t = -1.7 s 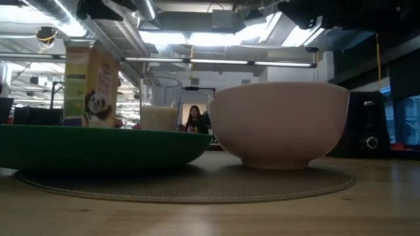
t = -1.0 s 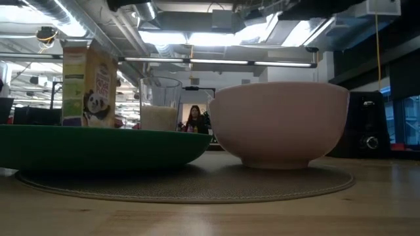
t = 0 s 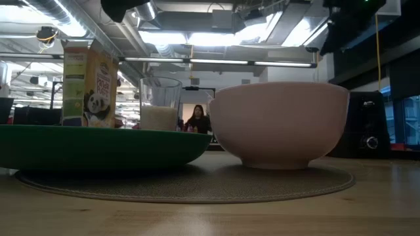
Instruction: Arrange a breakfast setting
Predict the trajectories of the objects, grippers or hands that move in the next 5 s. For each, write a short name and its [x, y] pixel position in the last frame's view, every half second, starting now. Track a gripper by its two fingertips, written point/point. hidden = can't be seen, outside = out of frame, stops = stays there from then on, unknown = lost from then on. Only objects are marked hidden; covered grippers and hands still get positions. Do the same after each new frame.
robot's right gripper: [319, 54]/[328, 51] [320, 77]/[333, 72] [323, 90]/[335, 84] [330, 98]/[338, 94] [327, 96]/[333, 93] [328, 95]/[332, 93] [328, 94]/[332, 92] [327, 70]/[331, 68] [328, 88]/[333, 85] [322, 98]/[329, 96] [324, 94]/[328, 93]

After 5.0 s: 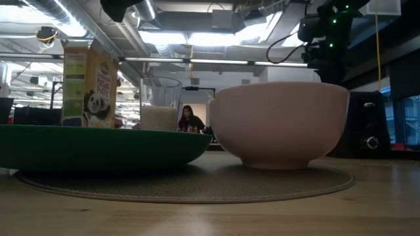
bagel half: hidden hidden hidden hidden hidden hidden hidden hidden hidden [324, 91] [308, 74]
robot's right gripper: [324, 94]/[328, 93] [325, 98]/[329, 97] [324, 98]/[328, 97] [324, 99]/[330, 97] [323, 102]/[329, 100] [323, 101]/[328, 100] [324, 106]/[328, 105] [328, 107]/[329, 106] [327, 92]/[327, 92] [324, 74]/[324, 74] [306, 51]/[306, 51]

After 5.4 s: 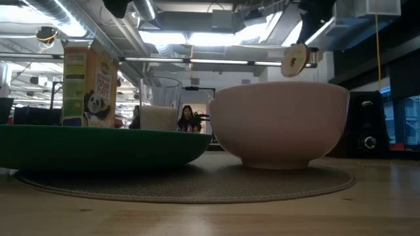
bagel half: [295, 60] [270, 38] [252, 65] [236, 103] [219, 141] [216, 148] stops
robot's left gripper: outside outside outside outside outside outside [114, 17]/outside [131, 29]/[104, 5] [143, 42]/[124, 25] [137, 21]/outside [130, 30]/[116, 17]
robot's right gripper: [296, 42]/[296, 42] [274, 20]/[274, 20] [247, 9]/[247, 9] [216, 14]/[216, 15] [209, 25]/[209, 25] [155, 63]/[155, 64] [151, 99]/[150, 98] [172, 37]/[169, 38] [159, 59]/[156, 59] [200, 48]/[198, 48] [209, 71]/[209, 69]

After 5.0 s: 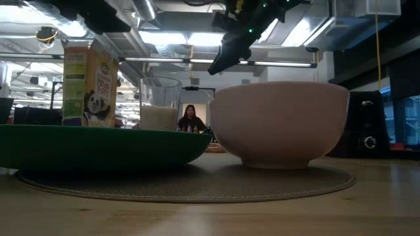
robot's left gripper: [130, 30]/[116, 17] [125, 38]/[110, 25] [124, 40]/[109, 27] [124, 40]/[109, 28] [124, 40]/[109, 28] [124, 40]/[109, 27] [123, 39]/[107, 25] [124, 38]/[107, 25] [124, 38]/[107, 25] [125, 36]/[108, 24] [126, 34]/[109, 21]
robot's right gripper: [209, 71]/[209, 69] [207, 92]/[208, 88] [204, 96]/[204, 93] [206, 128]/[206, 126] [207, 138]/[209, 136] [207, 146]/[209, 144] [209, 149]/[211, 147] [210, 149]/[210, 147] [210, 149]/[210, 147] [212, 150]/[210, 148] [215, 145]/[214, 144]

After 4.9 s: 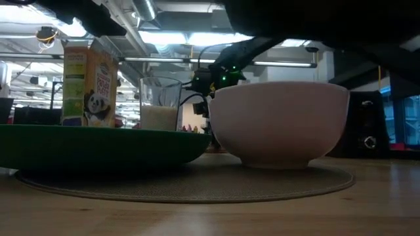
robot's right gripper: [215, 146]/[213, 145] [214, 132]/[213, 131] [213, 123]/[213, 123] [216, 135]/[215, 130] [209, 134]/[215, 130] [209, 142]/[217, 140] [211, 143]/[220, 145] [210, 143]/[216, 147] [215, 146]/[220, 148] [215, 147]/[220, 148] [212, 139]/[215, 141]

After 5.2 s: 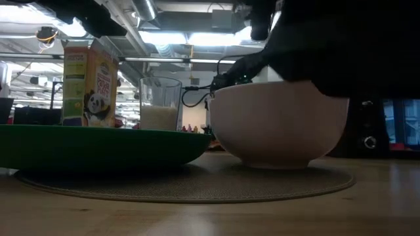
bagel half: [214, 139] [209, 110] [199, 77] [184, 42] [169, 7] [160, 7] [155, 8] [151, 3] [147, 4] [139, 10] [131, 12]
robot's left gripper: [126, 34]/[110, 20] [126, 34]/[110, 20] [127, 34]/[114, 15] [136, 33]/[133, 11] [150, 16]/outside [151, 10]/outside [149, 3]/outside outside outside [136, 4]/outside [111, 14]/[105, 9]
robot's right gripper: [211, 136]/[214, 138] [215, 110]/[217, 111] [206, 59]/[206, 60] [190, 28]/[190, 25] outside outside outside outside outside outside outside

